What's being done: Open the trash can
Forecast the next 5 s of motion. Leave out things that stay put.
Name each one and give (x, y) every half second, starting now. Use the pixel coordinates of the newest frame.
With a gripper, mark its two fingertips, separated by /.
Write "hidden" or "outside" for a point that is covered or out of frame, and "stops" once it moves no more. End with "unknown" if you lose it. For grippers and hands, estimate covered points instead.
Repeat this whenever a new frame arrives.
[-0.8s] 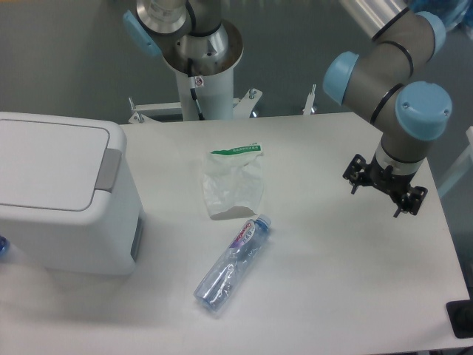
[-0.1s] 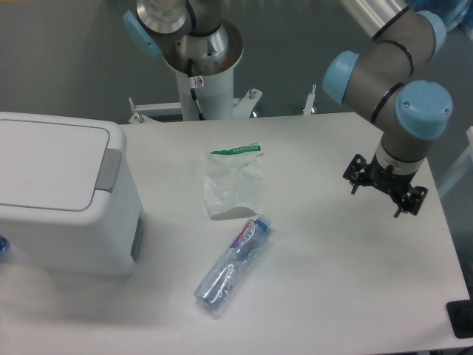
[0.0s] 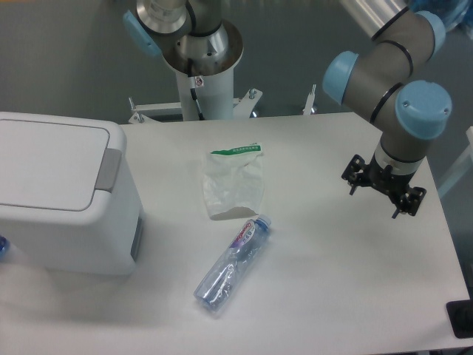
gripper: (399, 210)/(358, 189) (381, 204)/(339, 187) (346, 211)/(300, 199) (270, 220)/(226, 203) (238, 210)/(190, 195) (188, 193)/(135, 179) (178, 191)/(127, 176) (172, 190)/(119, 176) (171, 190)/(118, 177) stops

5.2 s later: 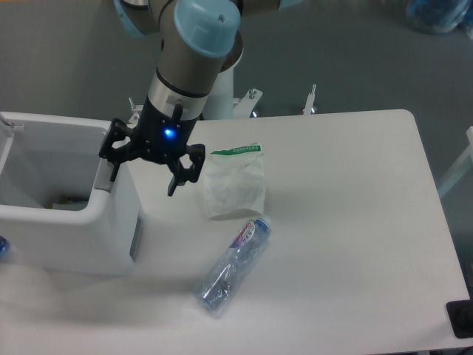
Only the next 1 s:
gripper: (169, 191)/(116, 179) (225, 185)/(173, 177) (303, 181)/(253, 174)

